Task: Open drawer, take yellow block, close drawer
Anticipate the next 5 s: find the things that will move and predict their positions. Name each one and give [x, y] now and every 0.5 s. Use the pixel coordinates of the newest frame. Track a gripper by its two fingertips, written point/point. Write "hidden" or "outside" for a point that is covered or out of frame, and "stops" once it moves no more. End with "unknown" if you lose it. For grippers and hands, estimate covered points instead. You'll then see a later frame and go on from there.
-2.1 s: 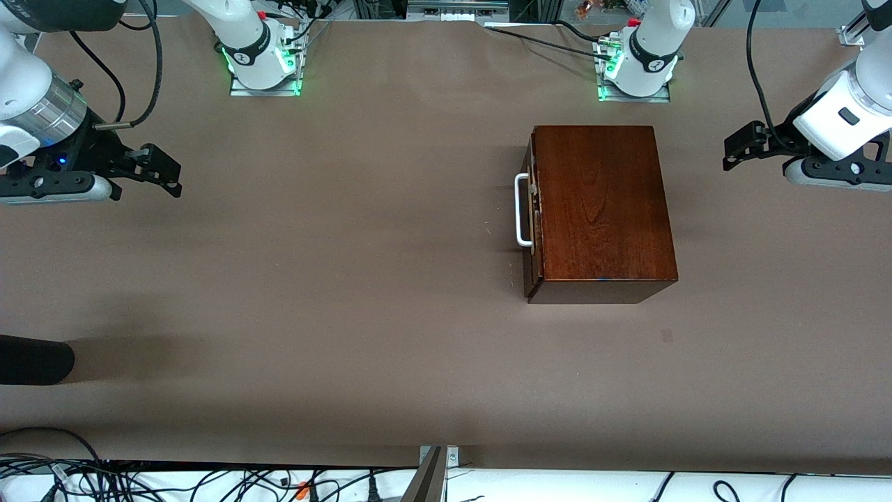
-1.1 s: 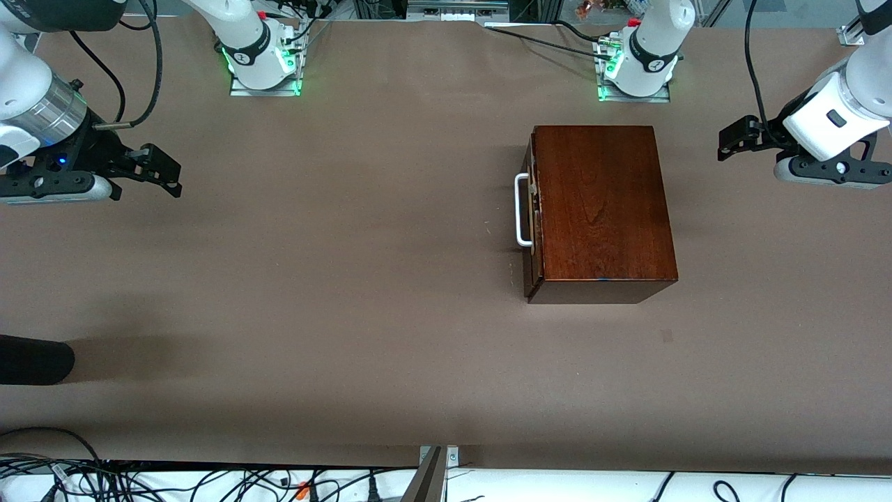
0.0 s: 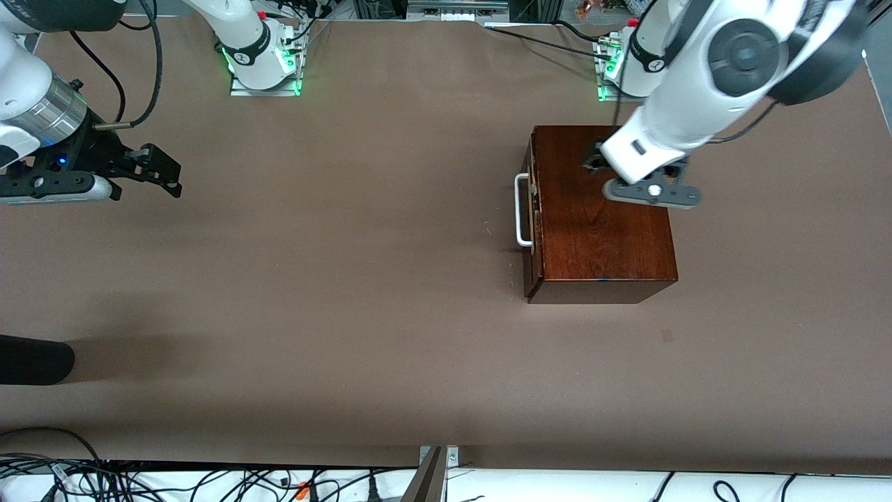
wooden drawer with white handle: [580, 213] [580, 213] [580, 213] [580, 213] [580, 213] [580, 213] [576, 213] [569, 213] [560, 213] [551, 213] [544, 213]
yellow block: hidden hidden hidden hidden hidden hidden hidden [541, 192] [536, 192] [528, 192] [520, 191]
robot's left gripper: [596, 169]/[647, 176] [505, 174]/[551, 175] [475, 189]/[517, 187] [475, 202]/[514, 199] [480, 207]/[518, 203] [485, 211]/[522, 207] [482, 214]/[519, 209] [471, 216]/[508, 209] [465, 216]/[502, 209] [453, 215]/[490, 209] [442, 213]/[480, 208]

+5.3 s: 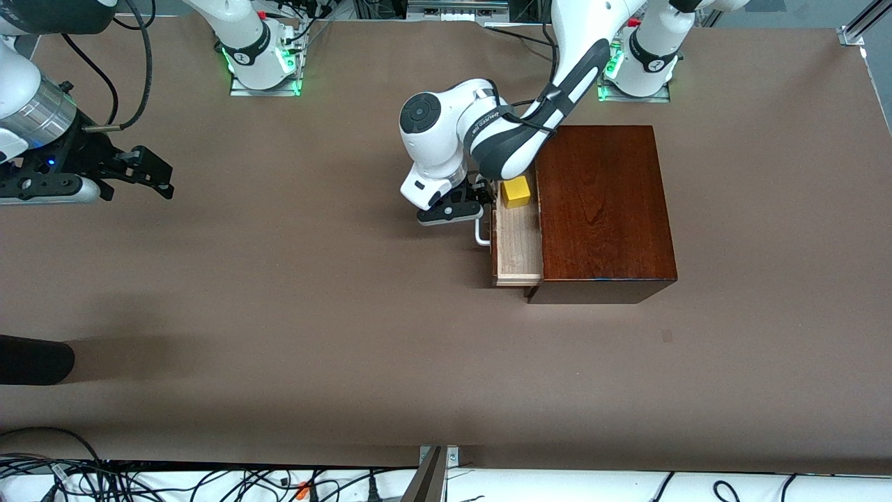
robot's left gripper: [442, 214]/[480, 208] [440, 213]/[477, 208] [438, 210]/[476, 205] [440, 191]/[479, 183] [503, 185]/[551, 180] [621, 188]/[678, 191] [696, 175]/[753, 183] [714, 172]/[770, 180] stops
robot's right gripper: [118, 197]/[172, 196] [116, 197]/[171, 196] [116, 197]/[171, 196] [117, 197]/[171, 196] [118, 197]/[172, 196] [136, 197]/[190, 193] [228, 173]/[279, 155] [406, 144]/[436, 112] [498, 160]/[509, 127] [513, 183]/[513, 150] [515, 193]/[512, 161]

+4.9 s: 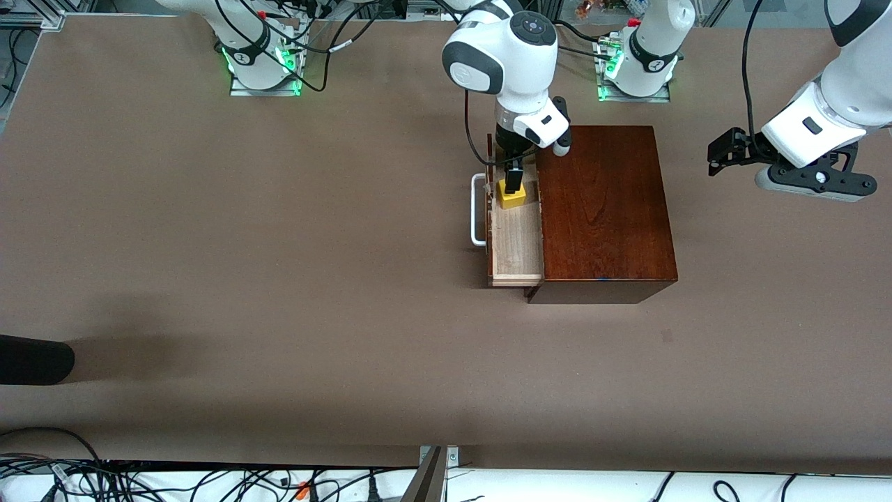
yellow block: [511, 191] [511, 191] [511, 191] [510, 190] [497, 192] [478, 196] hidden [234, 271] [220, 280] [230, 281] [249, 273]
robot's left gripper: [713, 170]/[768, 179] [713, 170]/[768, 179] [713, 170]/[768, 179] [712, 170]/[767, 179] [712, 170]/[767, 178] [711, 170]/[767, 178] [711, 170]/[766, 178] [675, 163]/[728, 179] [576, 160]/[620, 187] [480, 170]/[505, 209] [450, 188]/[456, 228]
robot's right gripper: [512, 191]/[510, 159] [517, 199]/[514, 168] [515, 202]/[511, 170] [513, 199]/[511, 179] [511, 195]/[510, 176] [499, 190]/[504, 168] [403, 232]/[418, 208] [262, 267]/[288, 246] [203, 283]/[229, 269] [222, 285]/[246, 276] [242, 275]/[264, 271]

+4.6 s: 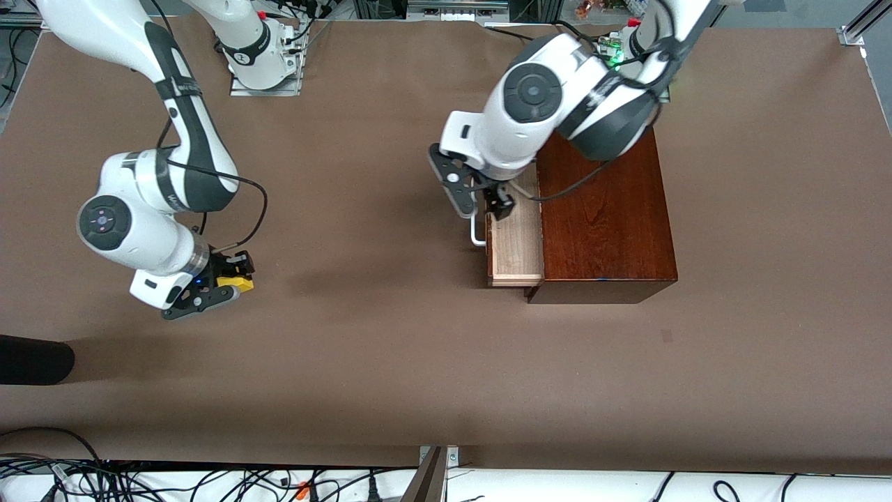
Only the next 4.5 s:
wooden drawer with white handle: [535, 213] [535, 213] [535, 213] [543, 213] [562, 213] [577, 213] stops
yellow block: [234, 280] [251, 272] [256, 270] stops
robot's left gripper: [466, 171]/[487, 210] [450, 190]/[454, 230] [454, 191]/[450, 228] [468, 191]/[465, 228] [491, 197]/[489, 234] [507, 203]/[507, 241] [512, 204]/[513, 242] [512, 206]/[514, 245] [516, 178]/[536, 219] [612, 172]/[653, 209]
robot's right gripper: [227, 285]/[250, 277] [243, 273]/[265, 270] [250, 273]/[271, 271] [246, 274]/[273, 272] [211, 283]/[252, 275] [171, 232]/[218, 224] [133, 189]/[186, 181] [120, 182]/[176, 175] stops

